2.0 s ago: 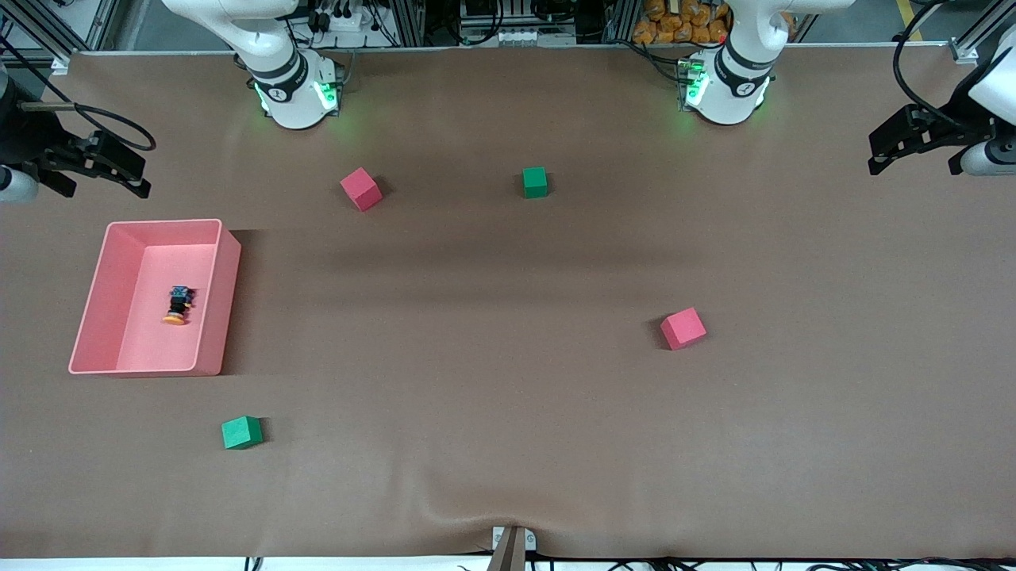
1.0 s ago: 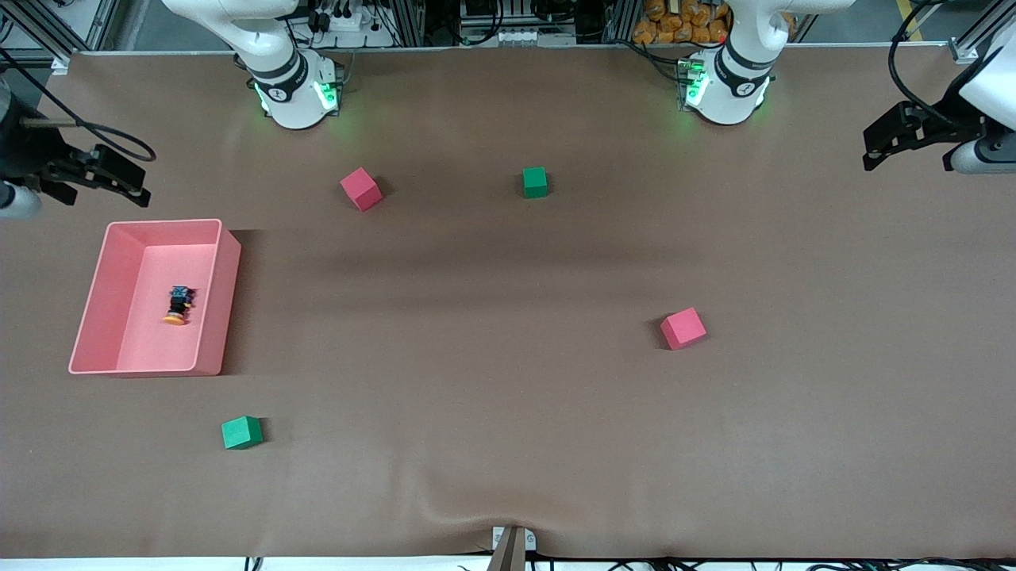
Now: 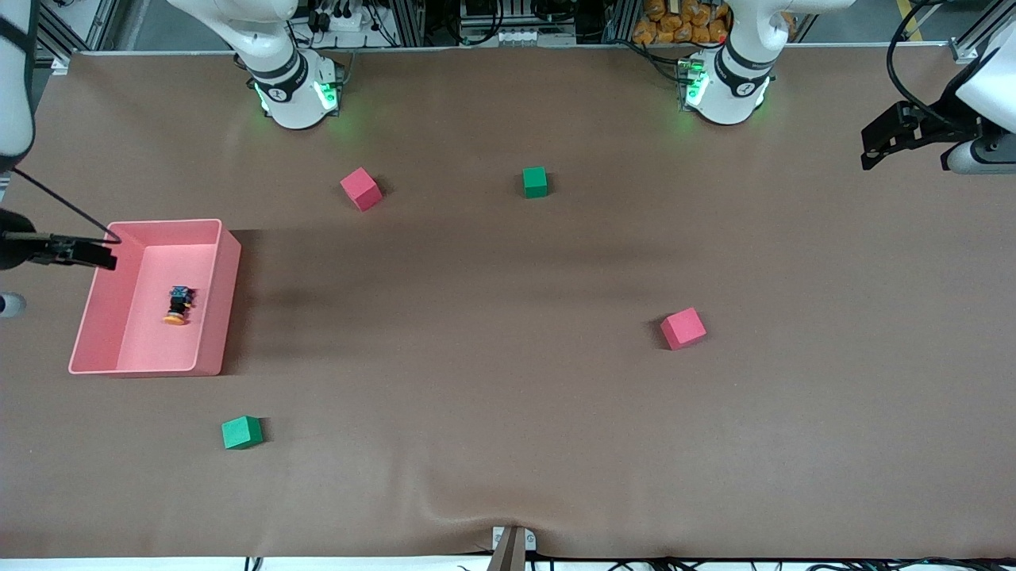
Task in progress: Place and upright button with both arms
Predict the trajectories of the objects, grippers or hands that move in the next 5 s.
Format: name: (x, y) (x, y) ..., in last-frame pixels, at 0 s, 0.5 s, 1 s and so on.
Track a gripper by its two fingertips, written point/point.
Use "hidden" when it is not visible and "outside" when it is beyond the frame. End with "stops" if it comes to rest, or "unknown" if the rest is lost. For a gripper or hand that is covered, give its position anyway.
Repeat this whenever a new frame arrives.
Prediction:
black push button with orange cap: (179, 305) (179, 305) (179, 305) (179, 305) (179, 305) (179, 305) (172, 308) (147, 312) (144, 318) (248, 324) (414, 323)
robot's left gripper: (867, 165)/(941, 164) (864, 163)/(938, 162) (857, 169)/(929, 168) (857, 169)/(929, 168) (851, 171)/(923, 171) (847, 171)/(920, 172) (860, 168)/(934, 168) (866, 166)/(940, 165) (868, 170)/(942, 169) (875, 180)/(946, 177) (887, 181)/(957, 176)
robot's right gripper: (51, 258)/(112, 263) (74, 278)/(126, 282) (102, 288)/(148, 288) (136, 290)/(178, 290) (147, 296)/(187, 295) (155, 299)/(192, 298) (167, 303)/(185, 302) (139, 306)/(158, 305) (130, 310)/(150, 308) (247, 314)/(268, 314) (411, 326)/(432, 327)

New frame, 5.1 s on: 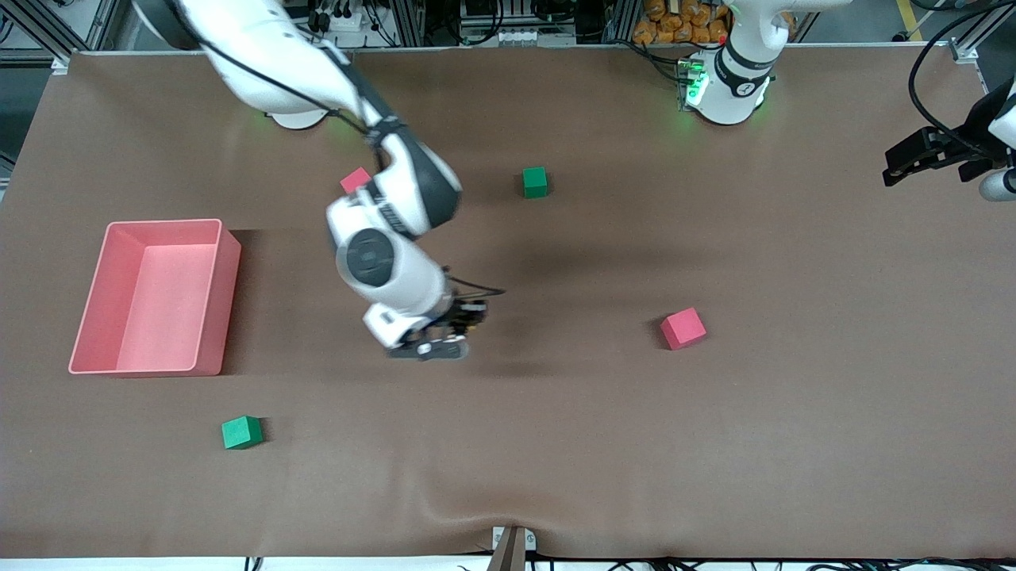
black push button with orange cap: (459, 322) (527, 294) (542, 287) stops
robot's left gripper: (889, 181)/(960, 175) (888, 181)/(958, 175) (877, 181)/(947, 177) (868, 181)/(937, 178) (865, 182)/(934, 178) (849, 186)/(918, 184) (809, 198)/(875, 199) (731, 217)/(791, 222) (640, 232)/(693, 236) (579, 264)/(627, 269) (544, 275)/(588, 279)
robot's right gripper: (449, 321)/(469, 321) (518, 292)/(536, 289) (533, 285)/(551, 282) (523, 295)/(563, 287) (478, 338)/(523, 335) (325, 352)/(375, 365) (159, 306)/(208, 326) (91, 232)/(145, 253) (107, 195)/(161, 213) (68, 199)/(130, 213) (71, 196)/(137, 206)

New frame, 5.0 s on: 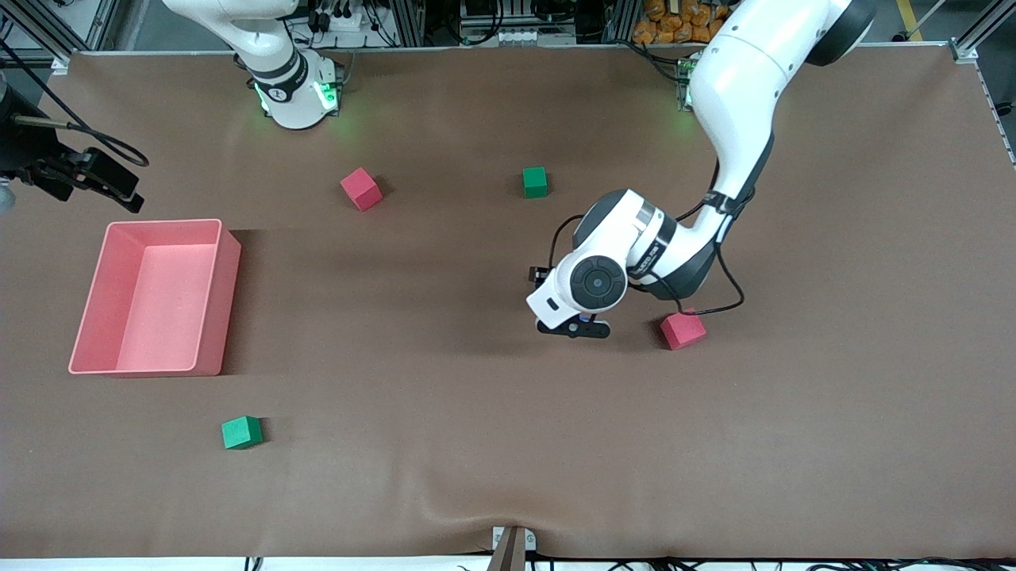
black push button with orange cap: (543, 287) hidden hidden hidden hidden hidden hidden hidden hidden (473, 295) (469, 290)
robot's left gripper: (545, 275)/(589, 279) (523, 274)/(565, 277) (525, 275)/(562, 279) (522, 274)/(558, 277) (527, 276)/(559, 280) (527, 275)/(557, 278) (534, 276)/(551, 278) (527, 281)/(545, 282) (491, 290)/(511, 290) (462, 290)/(481, 287) (455, 287)/(473, 283)
robot's right gripper: (71, 196)/(137, 206) (71, 197)/(140, 199) (69, 183)/(139, 185) (66, 176)/(136, 178) (71, 182)/(140, 182) (72, 182)/(140, 182) (73, 182)/(141, 182) (72, 183)/(140, 183) stops

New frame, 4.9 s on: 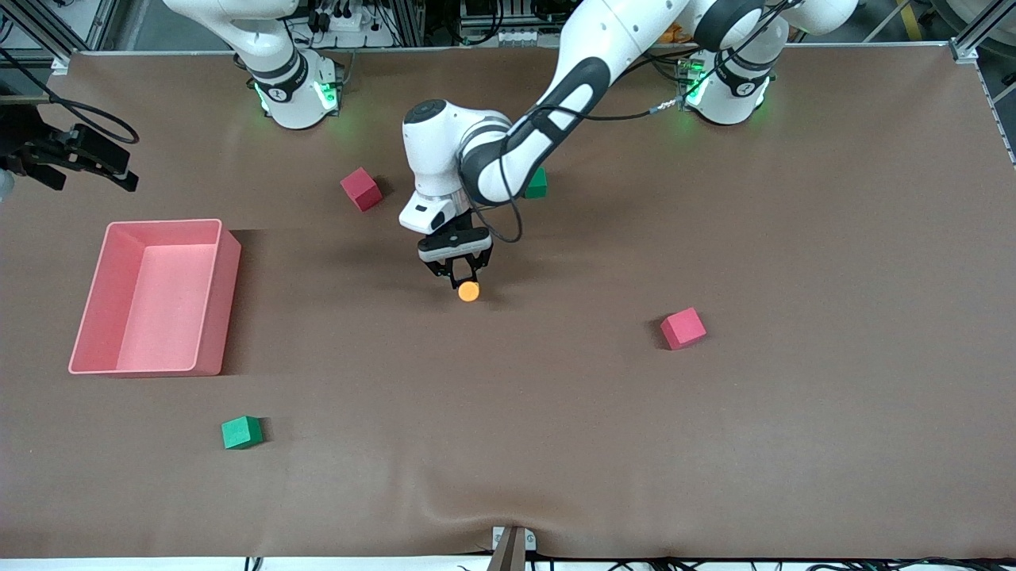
black push button with orange cap: (468, 289) (470, 295) (467, 301) (468, 306) stops
robot's left gripper: (455, 286)/(473, 282) (460, 295)/(478, 292) (458, 305)/(476, 303) (460, 313)/(478, 312) (462, 315)/(479, 314) (452, 304)/(487, 303) (440, 246)/(478, 236) (437, 212)/(479, 196) (523, 240)/(578, 223) (704, 261)/(768, 249) (778, 248)/(847, 244)

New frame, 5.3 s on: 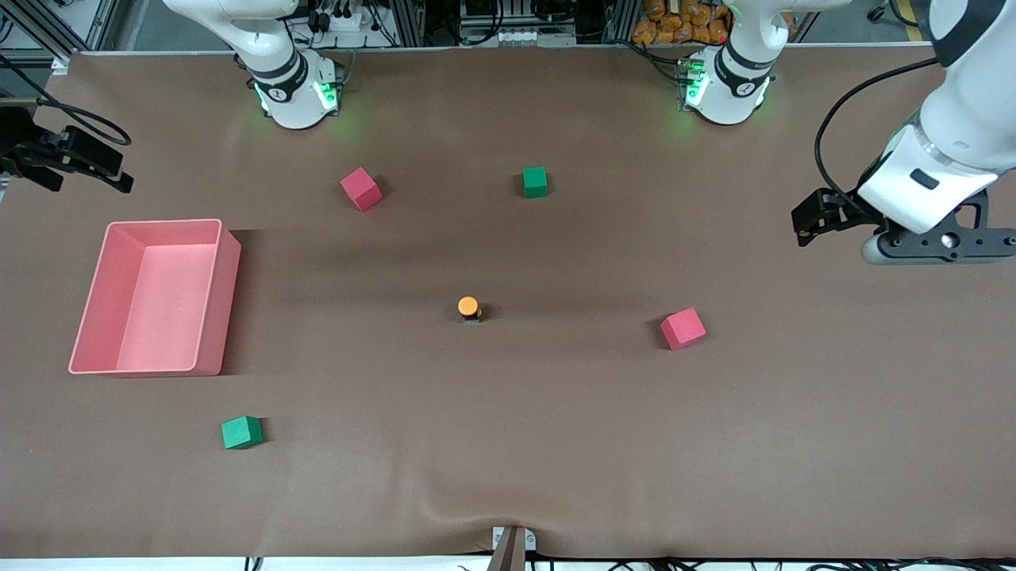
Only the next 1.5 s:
robot's left gripper: (802, 242)/(873, 240) (834, 231)/(907, 229) (880, 210)/(955, 209) (866, 194)/(940, 194)

